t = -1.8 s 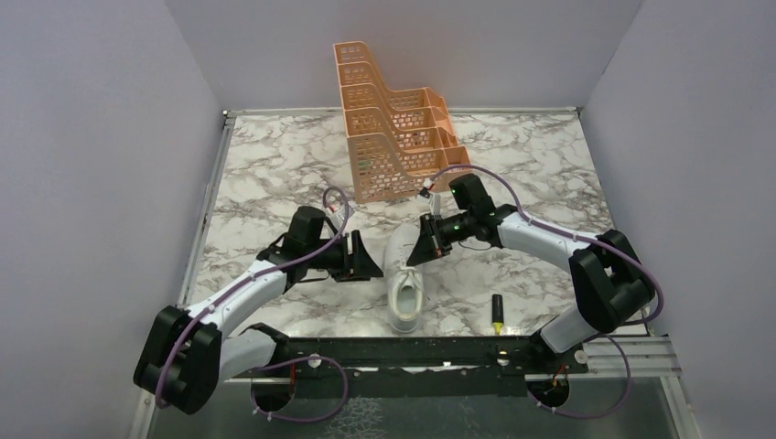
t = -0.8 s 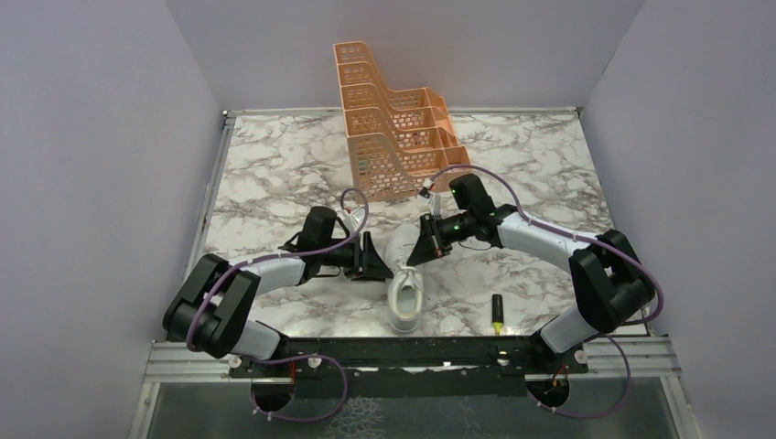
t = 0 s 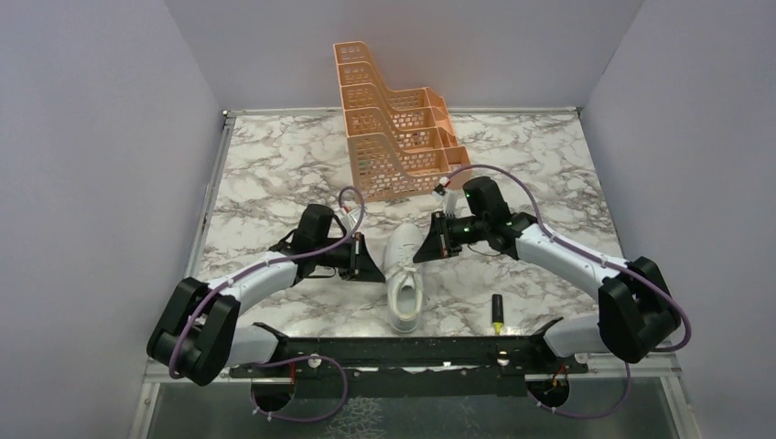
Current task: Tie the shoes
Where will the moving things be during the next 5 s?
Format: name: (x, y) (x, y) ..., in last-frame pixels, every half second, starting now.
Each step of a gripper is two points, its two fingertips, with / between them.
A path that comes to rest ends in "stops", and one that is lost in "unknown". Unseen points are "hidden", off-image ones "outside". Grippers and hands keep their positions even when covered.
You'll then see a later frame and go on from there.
robot's left gripper: (385, 278)/(385, 278) (374, 293)/(374, 293) (367, 292)/(367, 292) (360, 293)/(360, 293) (358, 292)/(358, 292) (350, 285)/(364, 282) (357, 265)/(374, 263) (359, 266)/(376, 264) (365, 259)/(382, 257) (393, 252)/(408, 250) (415, 254)/(421, 255)
robot's right gripper: (414, 260)/(414, 260) (421, 255)/(421, 255) (433, 257)/(433, 257) (441, 258)/(441, 258) (446, 257)/(446, 257) (430, 243)/(455, 235) (414, 272)/(419, 263) (416, 276)/(420, 269) (421, 277)/(421, 277) (426, 290)/(426, 290) (422, 290)/(422, 290)

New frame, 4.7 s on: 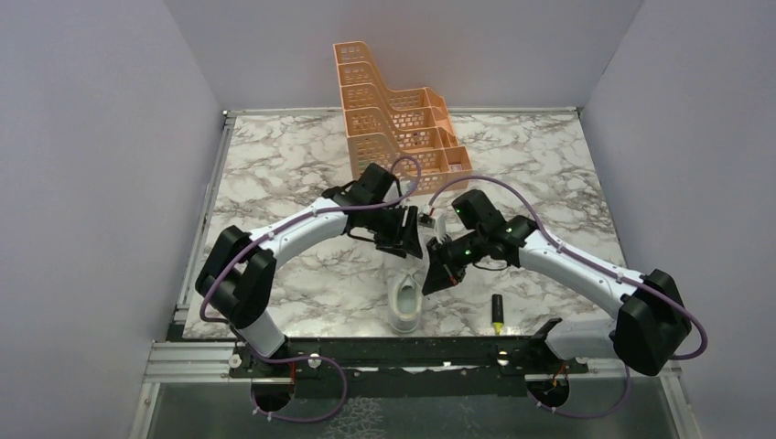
robot's left gripper: (406, 254)/(420, 254) (414, 254)/(418, 255) (410, 254)/(413, 256) (412, 251)/(412, 251) (391, 231)/(391, 231) (383, 228)/(383, 228) (376, 227)/(380, 228) (368, 264)/(392, 268) (383, 281)/(400, 284) (390, 287)/(396, 288) (388, 292)/(398, 293)
robot's right gripper: (424, 291)/(424, 291) (422, 290)/(422, 290) (422, 291)/(422, 291) (425, 295)/(425, 295) (430, 313)/(430, 313) (437, 326)/(437, 326) (439, 330)/(442, 330) (417, 269)/(431, 269) (418, 268)/(426, 268) (417, 266)/(420, 266) (417, 264)/(418, 264)

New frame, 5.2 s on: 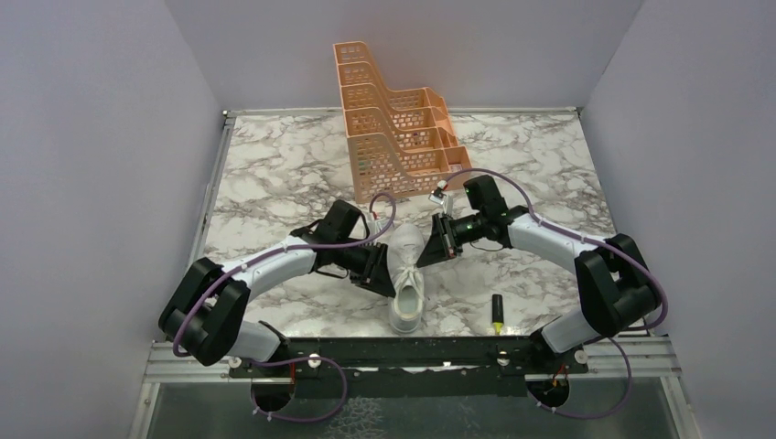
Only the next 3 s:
robot's left gripper: (391, 293)/(396, 294) (390, 295)/(390, 295) (381, 298)/(381, 298) (373, 294)/(373, 294) (357, 293)/(364, 293) (337, 144)/(371, 146) (255, 70)/(306, 69)
robot's right gripper: (417, 264)/(418, 264) (421, 265)/(421, 265) (432, 264)/(432, 264) (441, 266)/(441, 266) (447, 243)/(458, 247) (500, 151)/(537, 149) (556, 111)/(603, 111)

